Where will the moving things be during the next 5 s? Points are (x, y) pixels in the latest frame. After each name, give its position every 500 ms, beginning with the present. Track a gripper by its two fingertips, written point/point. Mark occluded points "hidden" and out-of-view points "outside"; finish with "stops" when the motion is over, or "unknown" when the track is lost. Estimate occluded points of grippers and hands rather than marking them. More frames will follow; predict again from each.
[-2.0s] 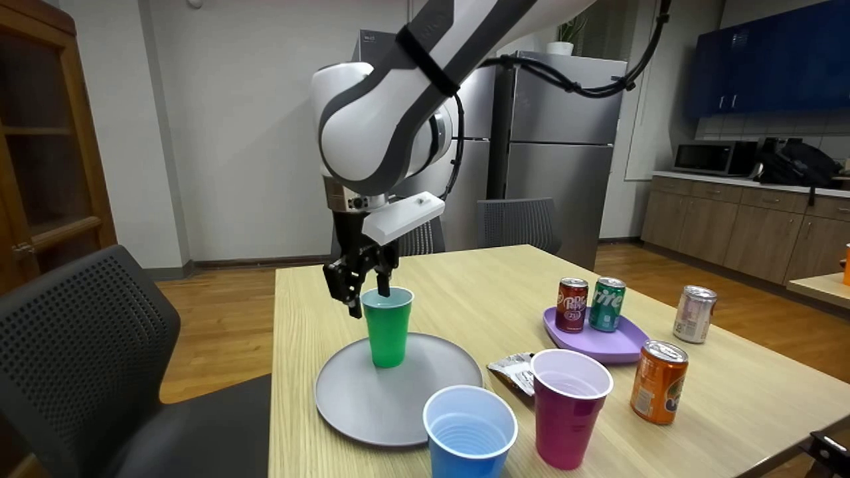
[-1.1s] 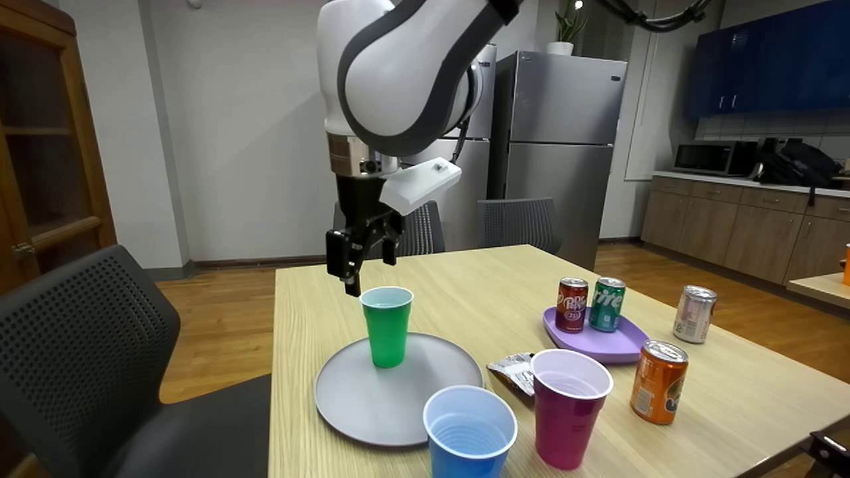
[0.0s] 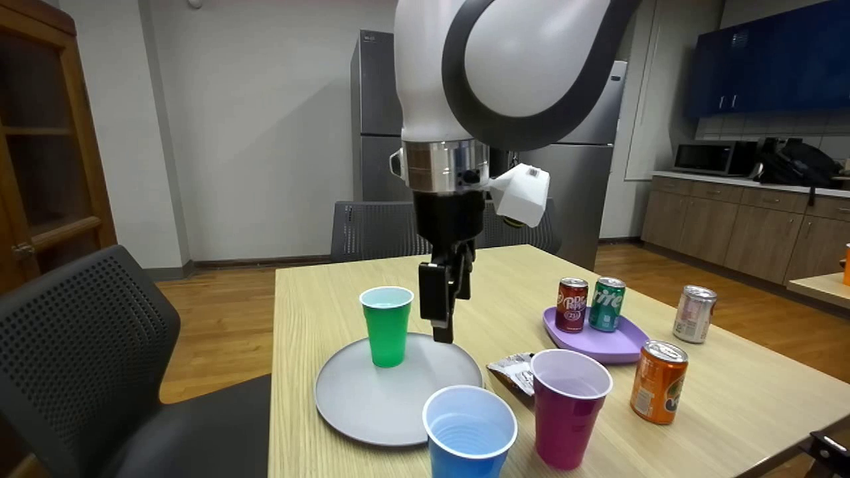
blue plastic cup: (469, 439) (469, 439) (469, 439) (469, 439) (469, 439) (469, 439) (462, 436) (451, 436) (435, 421) (412, 380) (391, 351)
gripper: (460, 300)/(445, 339) (485, 327)/(480, 374) (492, 346)/(492, 400) (477, 342)/(476, 396) (473, 355)/(473, 412) (467, 373)/(465, 421) (461, 393)/(460, 406) (455, 396)/(454, 399) (447, 388)/(446, 391) (429, 347)/(428, 349) (403, 311)/(402, 313)

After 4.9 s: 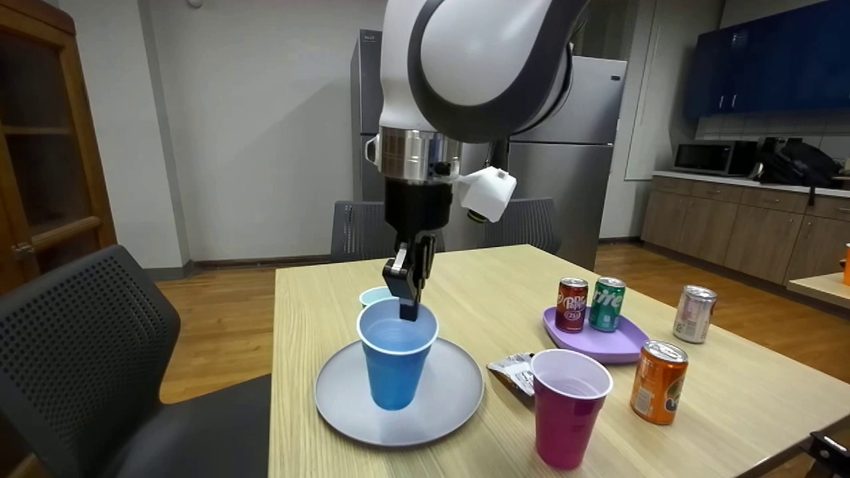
blue plastic cup: (396, 351) (378, 352) (361, 354) (356, 358) (353, 363) stops
gripper: (410, 317)/(409, 319) (387, 308)/(385, 310) (377, 321)/(375, 322) (371, 324)/(369, 326) (371, 330)/(369, 332) (374, 329)/(365, 337) (380, 313)/(355, 333) (382, 295)/(353, 317) (398, 281)/(370, 303) (447, 278)/(425, 301) (490, 291)/(471, 317)

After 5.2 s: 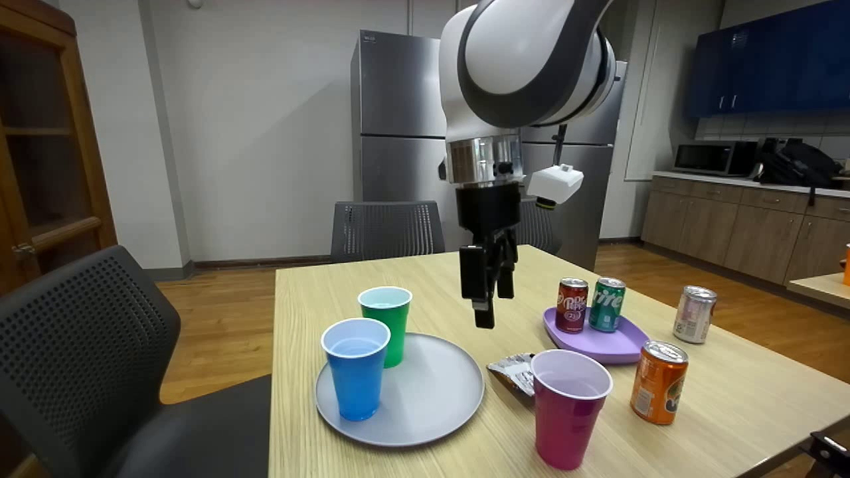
magenta plastic cup: (568, 406) (568, 406) (568, 406) (568, 406) (568, 406) (568, 406) (568, 406) (565, 407) (556, 404) (537, 376) (511, 353)
gripper: (505, 299)/(487, 326) (508, 303)/(491, 331) (514, 315)/(498, 345) (541, 341)/(524, 374) (566, 353)/(548, 387) (564, 364)/(544, 399) (563, 382)/(545, 414) (557, 400)/(552, 411) (551, 393)/(549, 395) (533, 361)/(532, 363) (506, 333)/(505, 335)

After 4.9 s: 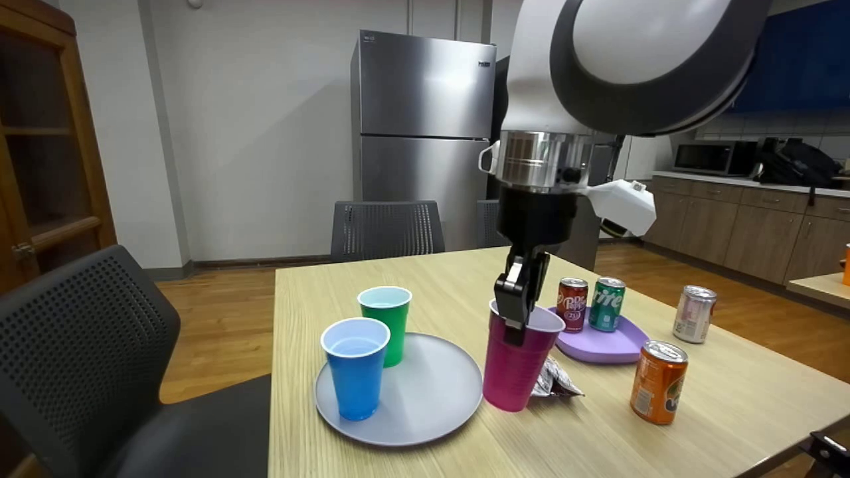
magenta plastic cup: (519, 353) (490, 353) (461, 353) (438, 363) (430, 373) stops
gripper: (516, 341)/(515, 343) (478, 323)/(477, 325) (453, 337)/(452, 339) (433, 352)/(432, 355) (423, 363)/(422, 365) (416, 363)/(414, 366) (420, 362)/(418, 364) (426, 356)/(415, 372) (428, 324)/(402, 359) (447, 289)/(418, 321) (503, 270)/(478, 296)

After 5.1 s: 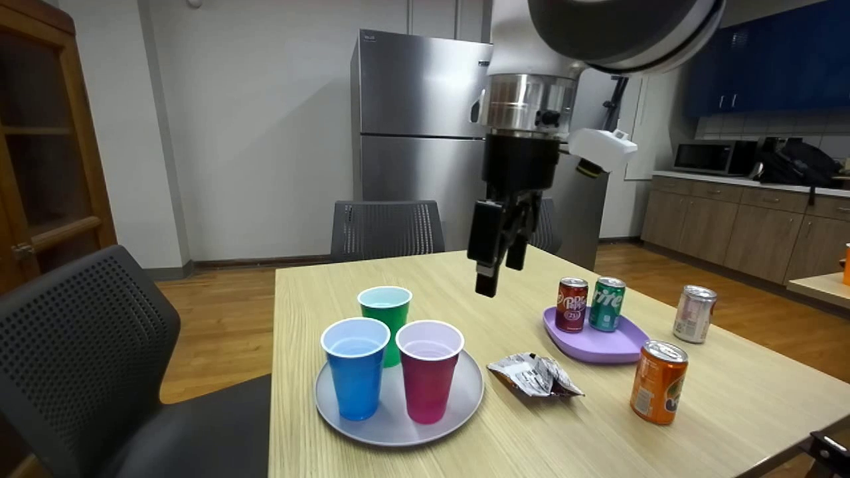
gripper: (513, 270)/(489, 294) (595, 279)/(573, 299) (648, 294)/(623, 309) (680, 302)/(650, 313) (690, 315)/(659, 328) (692, 339)/(659, 353) (694, 357)/(660, 372) (694, 362)/(658, 377) (689, 363)/(653, 378) (681, 365)/(651, 377) (677, 367)/(652, 377)

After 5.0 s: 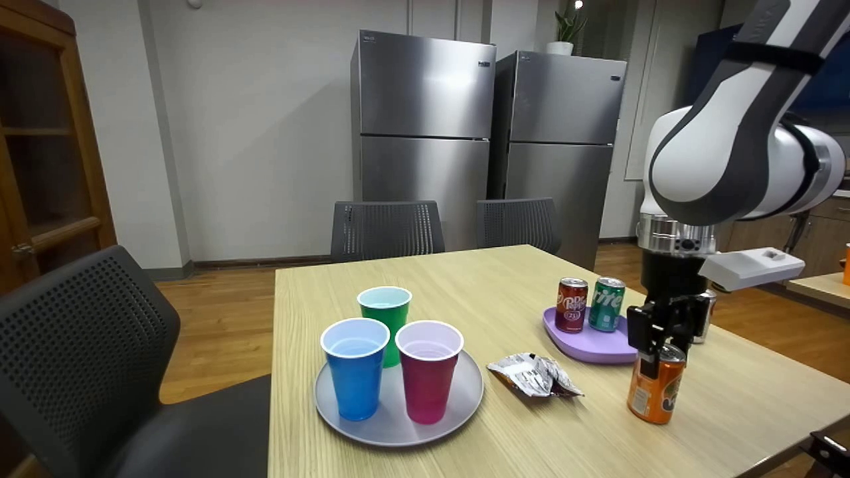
orange soda can: (656, 382) (640, 355) (617, 325) (596, 311) (586, 311) (581, 315) stops
gripper: (677, 367)/(652, 377) (661, 342)/(636, 351) (638, 311)/(613, 317) (616, 298)/(590, 301) (606, 302)/(581, 304) (600, 306)/(575, 309) (597, 310)/(572, 312) (601, 310)/(573, 313) (605, 291)/(568, 293) (634, 266)/(596, 266) (696, 269)/(652, 267)

